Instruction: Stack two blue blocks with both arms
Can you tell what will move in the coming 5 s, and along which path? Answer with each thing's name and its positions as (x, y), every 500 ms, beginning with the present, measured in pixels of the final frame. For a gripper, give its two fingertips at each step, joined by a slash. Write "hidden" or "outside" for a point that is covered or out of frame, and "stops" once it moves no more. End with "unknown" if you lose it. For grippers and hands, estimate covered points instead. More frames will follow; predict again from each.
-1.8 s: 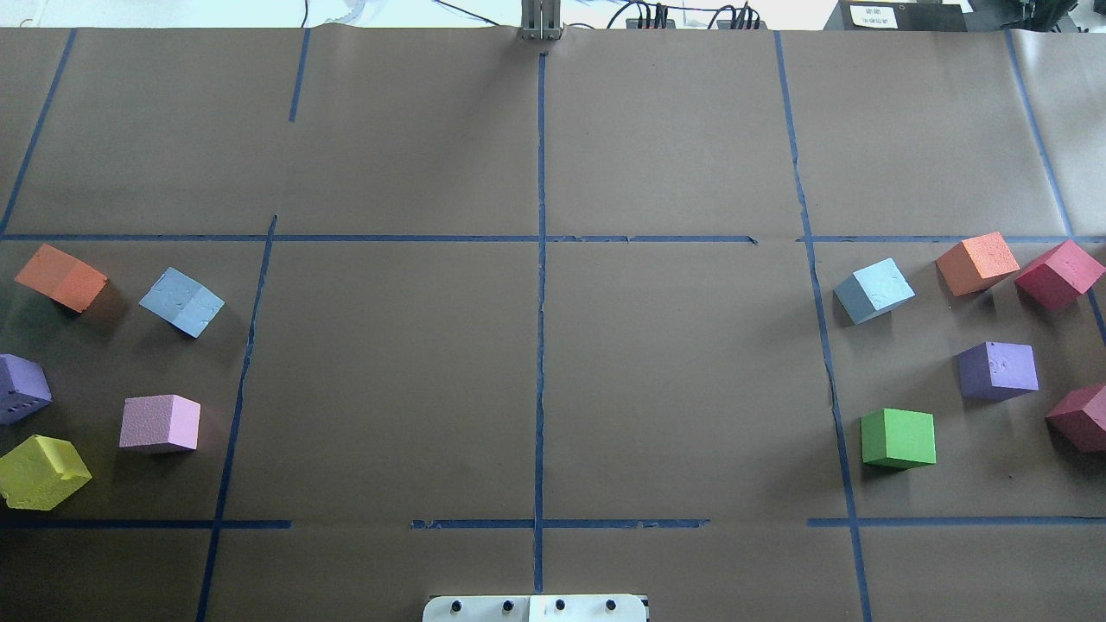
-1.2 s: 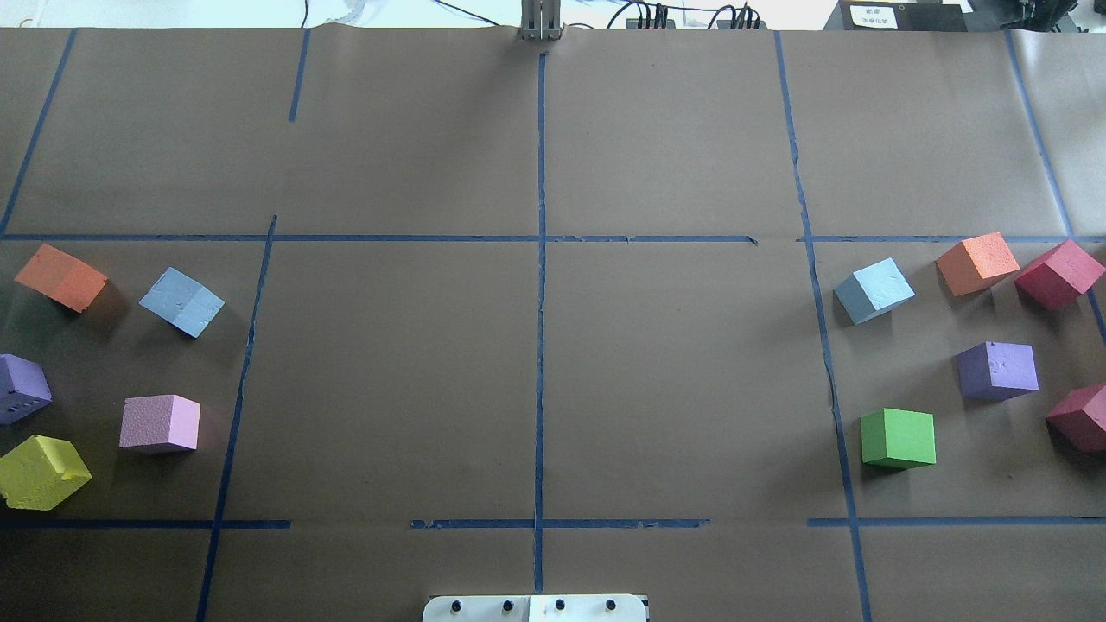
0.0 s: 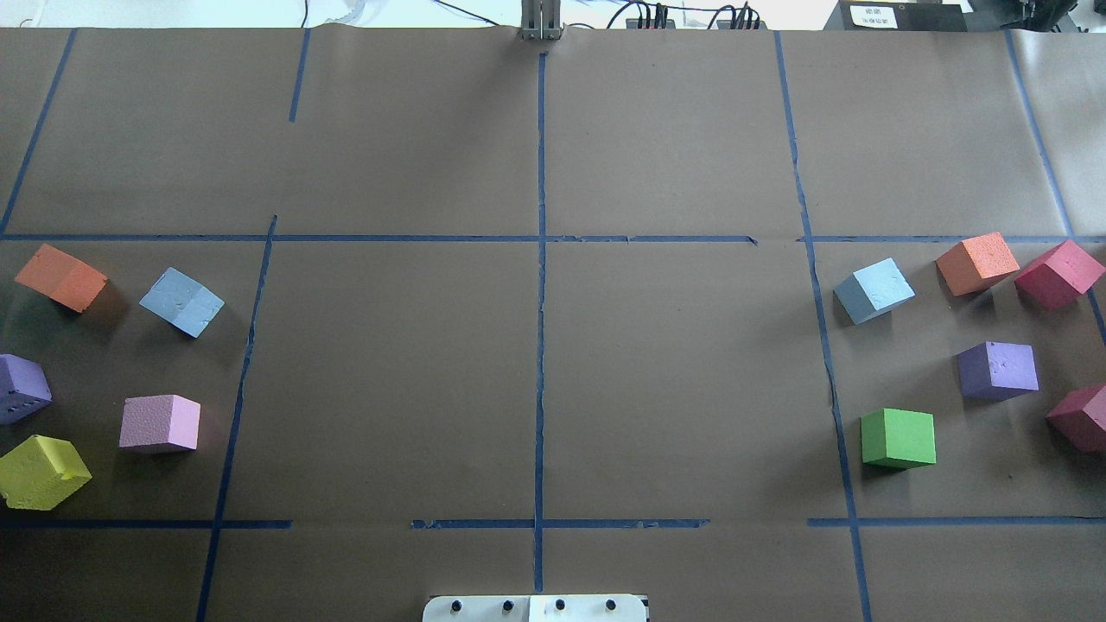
light blue block: (874, 290) (874, 290) (874, 290) (874, 290) (874, 290) (874, 290) (823, 284) (711, 272) (579, 264) (548, 272) (538, 281)
robot's right gripper: outside (983, 248)/(1040, 229) (877, 256)/(934, 240) (861, 275)/(917, 257) (851, 294)/(906, 275) (851, 306)/(903, 288) (845, 302)/(881, 290) (704, 277)/(744, 272) (561, 262)/(603, 268) (526, 271)/(567, 278) (520, 292)/(560, 296)

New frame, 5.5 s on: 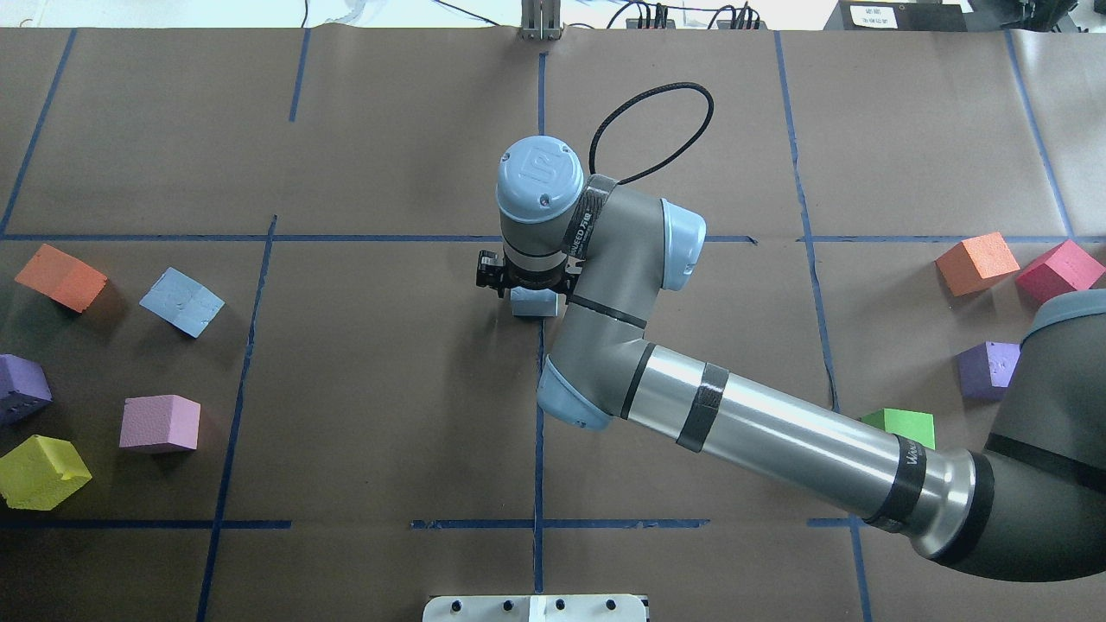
light blue block: (181, 301) (181, 301) (181, 301) (181, 301) (181, 301) (181, 301) (181, 301) (186, 299) (199, 293) (279, 280) (424, 263)
robot's left gripper: outside outside (25, 202)/(78, 230) (103, 237)/(157, 267) (131, 272)/(184, 300) (142, 282)/(193, 310) (148, 289)/(198, 317) (163, 293)/(208, 320) (198, 292)/(228, 305) (311, 259)/(345, 263) (424, 270)/(461, 272)
robot's right gripper: (511, 292)/(567, 297) (509, 252)/(575, 262) (647, 204)/(719, 221) (729, 215)/(801, 227) (728, 228)/(798, 238) (727, 234)/(797, 244) (725, 238)/(795, 247) (722, 242)/(792, 251) (721, 242)/(791, 251) (766, 215)/(837, 224) (842, 211)/(913, 214)

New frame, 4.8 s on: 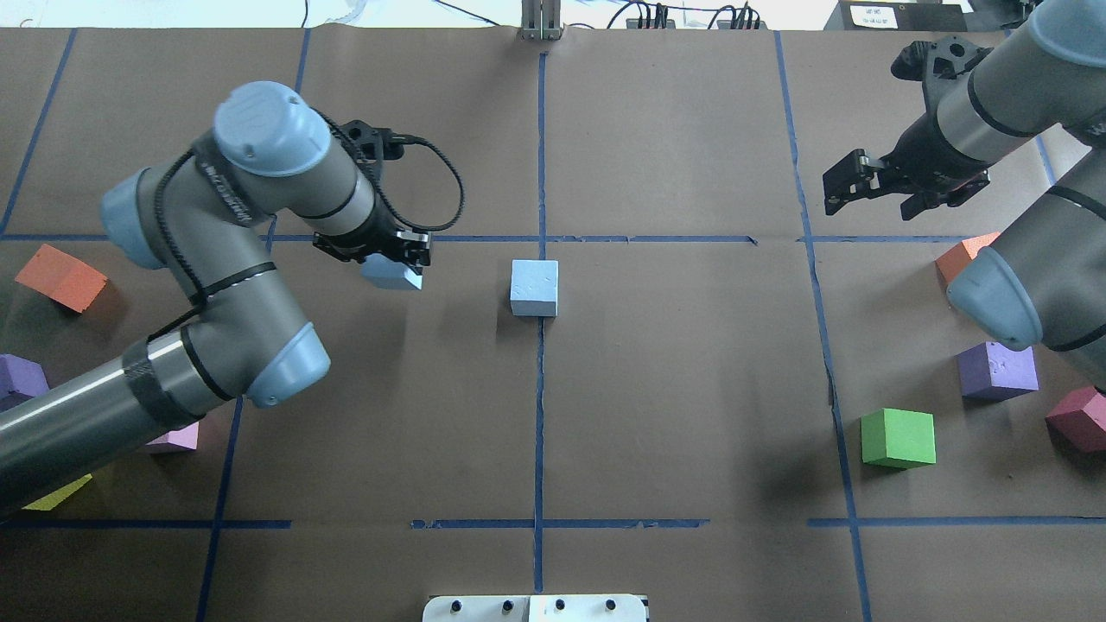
light blue block: (392, 264) (489, 260) (526, 263) stops
robot's left gripper: (392, 267)/(428, 269) (476, 263)/(514, 266) (500, 276)/(538, 279) (508, 276)/(545, 280) (511, 275)/(547, 279) (512, 277)/(549, 282) (506, 277)/(559, 283) (506, 265)/(573, 273) (490, 228)/(567, 234) (359, 195)/(437, 201) (134, 165)/(203, 184)
robot's right gripper: (830, 209)/(901, 213) (848, 213)/(919, 216) (849, 214)/(920, 216) (850, 215)/(920, 218) (852, 218)/(923, 221) (852, 219)/(923, 222) (852, 221)/(922, 224) (851, 224)/(921, 227) (850, 225)/(920, 228) (856, 220)/(927, 222) (975, 175)/(1046, 178)

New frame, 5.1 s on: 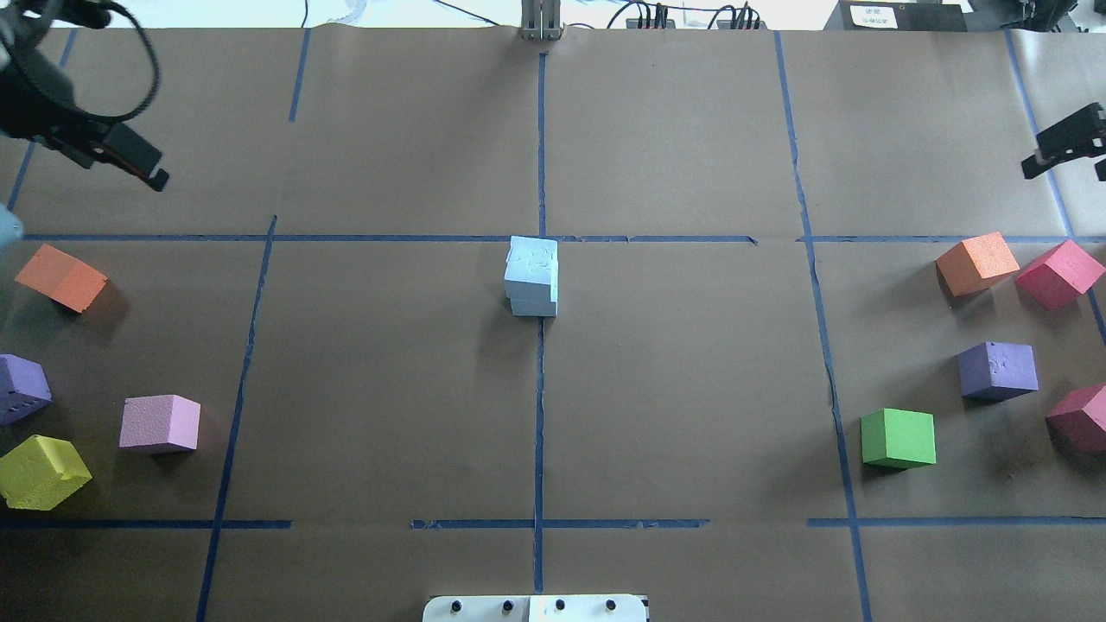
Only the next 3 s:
robot's left gripper: (82, 162)/(148, 183) outside outside outside outside outside outside
robot's right gripper: (1018, 172)/(1088, 174) outside outside outside outside outside outside

